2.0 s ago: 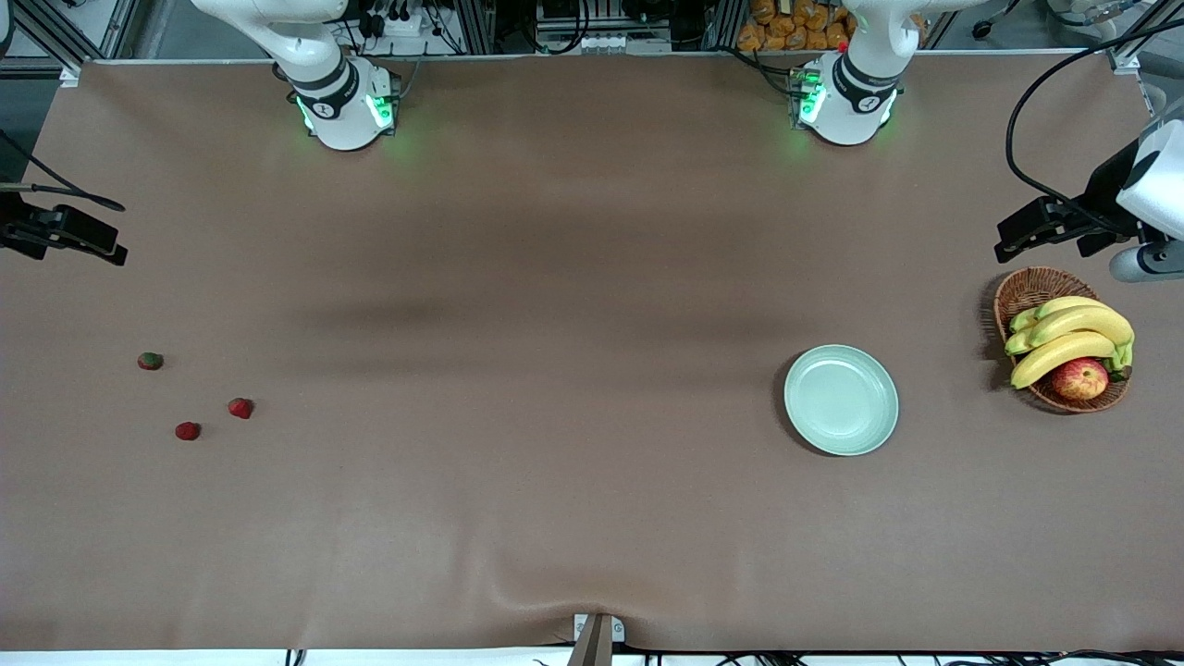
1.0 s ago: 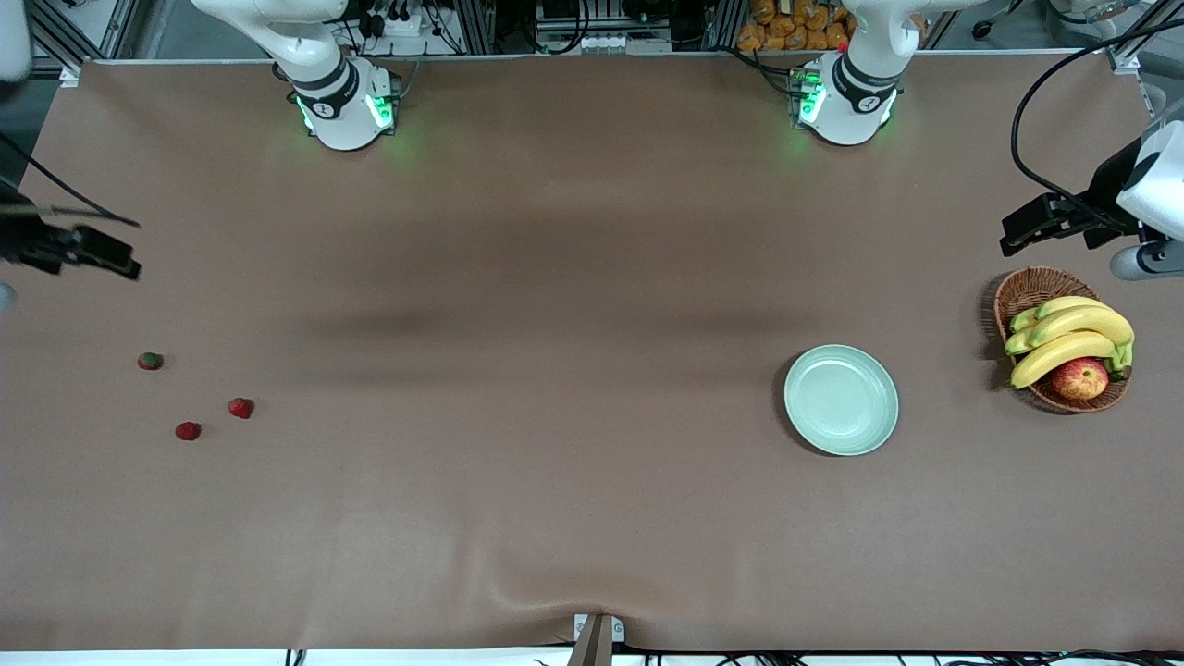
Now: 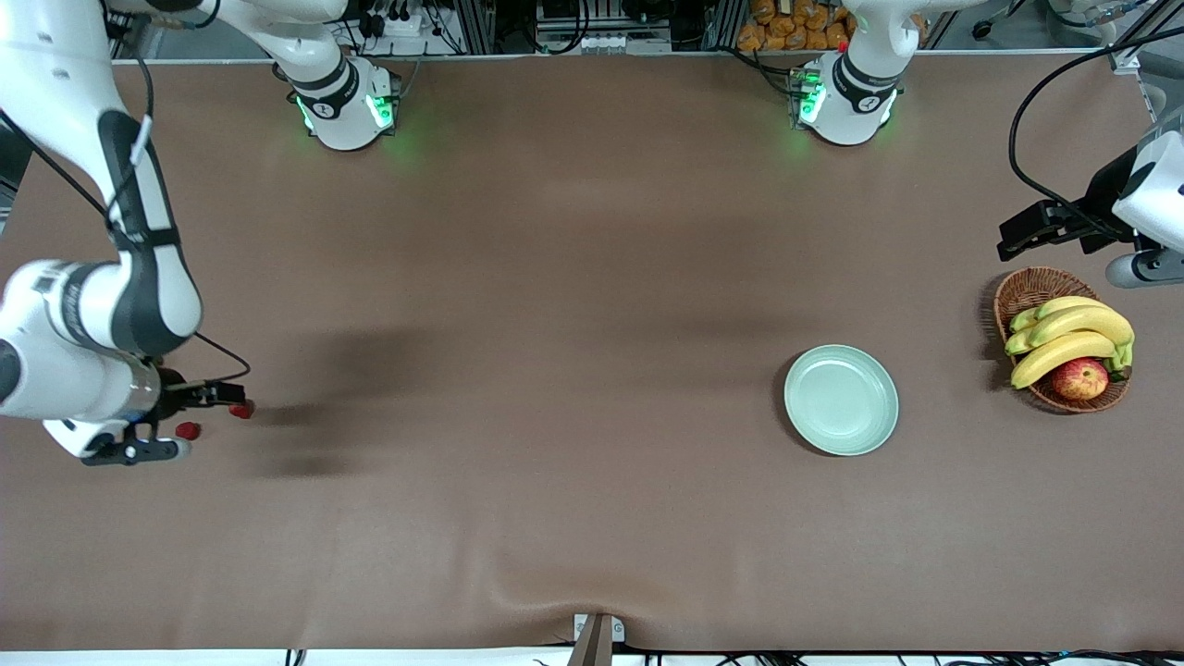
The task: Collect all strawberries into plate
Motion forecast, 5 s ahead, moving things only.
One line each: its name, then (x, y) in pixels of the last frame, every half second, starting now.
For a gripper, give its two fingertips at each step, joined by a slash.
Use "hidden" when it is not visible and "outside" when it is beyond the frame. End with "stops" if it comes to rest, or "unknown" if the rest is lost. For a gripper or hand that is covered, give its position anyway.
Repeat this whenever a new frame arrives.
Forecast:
red strawberry: (240, 407) hidden hidden (240, 407) (254, 412) (270, 418) hidden hidden hidden hidden (612, 370)
robot's left gripper: (1003, 256)/(1079, 248) (1000, 260)/(1076, 253) (999, 261)/(1075, 253) (995, 262)/(1070, 255) (990, 264)/(1065, 257) (990, 266)/(1064, 259) (990, 267)/(1064, 260) (980, 271)/(1052, 264) (913, 289)/(981, 277) (789, 315)/(847, 296) (695, 337)/(746, 317)
robot's right gripper: (186, 404)/(240, 399) (207, 429)/(257, 415) (221, 413)/(266, 397) (228, 407)/(266, 393) (247, 397)/(260, 391) (292, 419)/(304, 411) (434, 406)/(445, 396) (562, 365)/(573, 357) (599, 359)/(610, 352) (584, 373)/(625, 352) (406, 417)/(462, 409)

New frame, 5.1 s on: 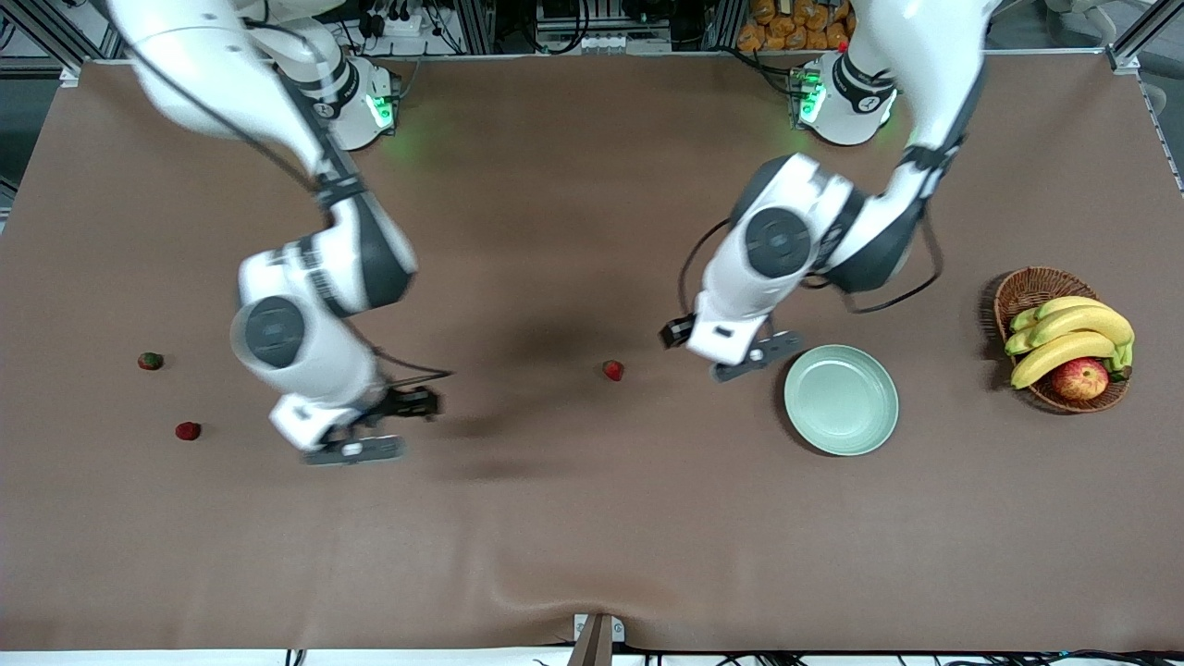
red strawberry: (612, 370) hidden hidden hidden hidden hidden hidden (866, 407) hidden hidden (866, 407)
robot's left gripper: (673, 343)/(722, 321) (612, 378)/(651, 349) (606, 376)/(639, 352) (608, 373)/(621, 365) (683, 389)/(696, 378) (828, 397)/(842, 386) (859, 410)/(881, 395) (863, 411)/(909, 381) (796, 402)/(842, 371) (724, 386)/(767, 352) (690, 383)/(731, 348)
robot's right gripper: (365, 421)/(422, 416) (198, 427)/(252, 428) (152, 420)/(200, 419) (163, 420)/(209, 420) (166, 424)/(212, 423) (164, 430)/(211, 427) (176, 433)/(203, 431) (186, 444)/(202, 441) (320, 459)/(335, 450) (487, 412)/(502, 402) (571, 381)/(586, 374)

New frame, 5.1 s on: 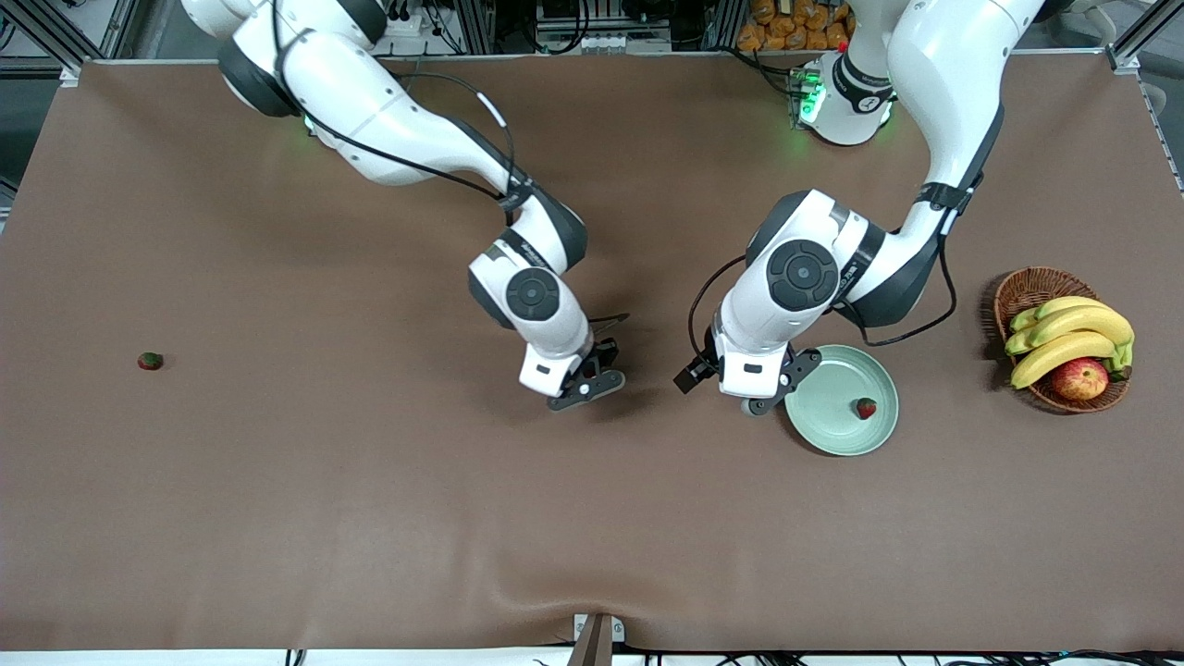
strawberry with dark green top: (150, 361) (150, 361) (150, 361) (150, 361) (150, 361) hidden hidden hidden hidden hidden (240, 418)
robot's left gripper: (688, 382)/(729, 348) (675, 385)/(711, 348) (612, 394)/(643, 356) (578, 393)/(605, 365) (585, 385)/(597, 375) (660, 422)/(675, 411) (777, 408)/(794, 400) (836, 394)/(852, 389) (834, 399)/(871, 387) (803, 393)/(852, 372) (761, 394)/(809, 369)
robot's right gripper: (582, 378)/(597, 372) (562, 393)/(602, 379) (437, 417)/(492, 406) (210, 422)/(266, 419) (80, 375)/(132, 373) (100, 374)/(150, 369) (107, 371)/(155, 363) (123, 368)/(170, 361) (134, 364)/(165, 358) (144, 365)/(162, 361) (226, 420)/(244, 409)

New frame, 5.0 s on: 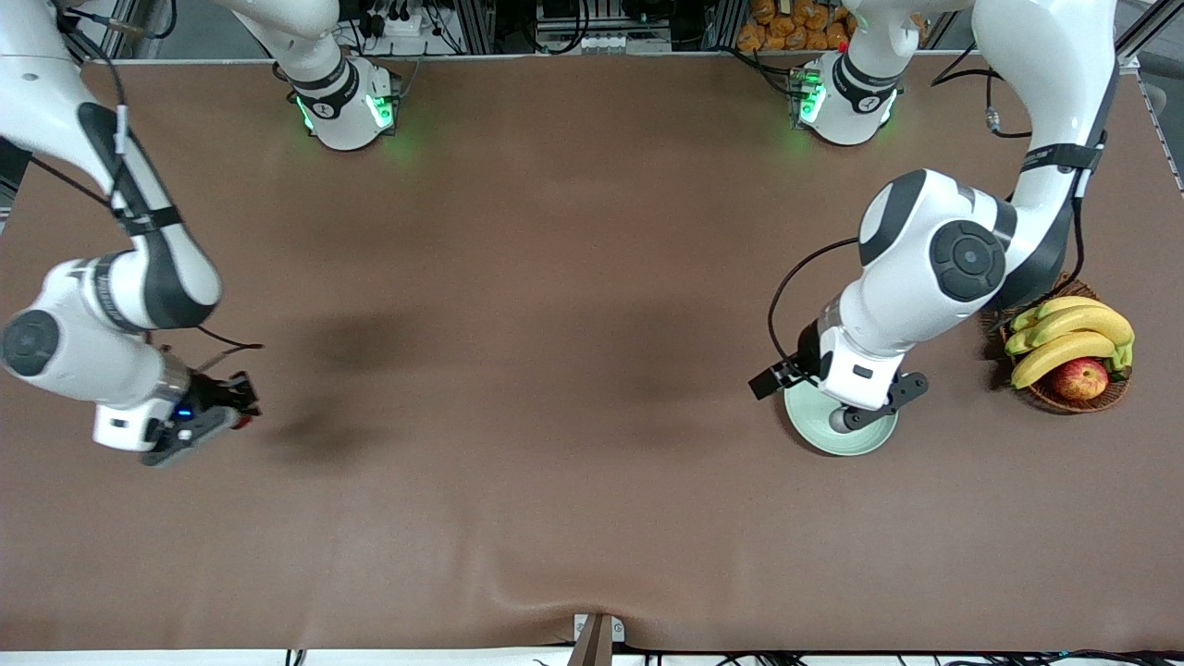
strawberry with dark green top: (240, 418) hidden hidden hidden (579, 394) (579, 394) hidden hidden hidden hidden hidden
robot's left gripper: (758, 394)/(806, 369) (742, 392)/(789, 366) (708, 385)/(751, 355) (655, 388)/(695, 356) (614, 389)/(648, 356) (574, 397)/(606, 364) (569, 398)/(595, 373) (573, 408)/(596, 386) (570, 407)/(592, 388) (574, 404)/(586, 393) (578, 417)/(589, 407)
robot's right gripper: (236, 422)/(254, 411) (441, 418)/(456, 404) (545, 407)/(559, 393) (570, 405)/(596, 379) (476, 448)/(522, 415) (339, 442)/(397, 415) (208, 394)/(274, 383) (109, 307)/(179, 304) (54, 261)/(130, 257) (64, 215)/(134, 221) (53, 222)/(124, 227)

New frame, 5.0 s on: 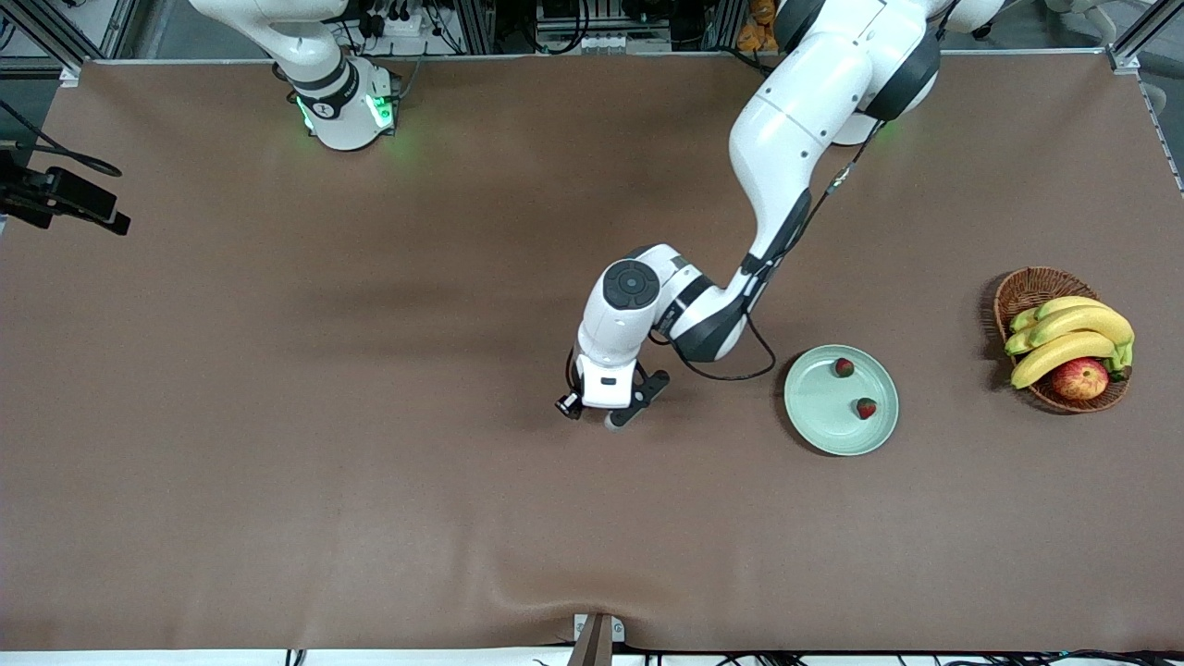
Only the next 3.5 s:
robot's left gripper: (575, 415)/(586, 405) (658, 423)/(669, 412) (757, 402)/(770, 392) (814, 396)/(828, 387) (838, 413)/(869, 394) (867, 417)/(916, 392) (927, 349)/(994, 331) (975, 282)/(1051, 272)
robot's right gripper: (54, 221)/(125, 227) (23, 220)/(102, 227) (23, 231)/(100, 236) (28, 231)/(104, 236) stops

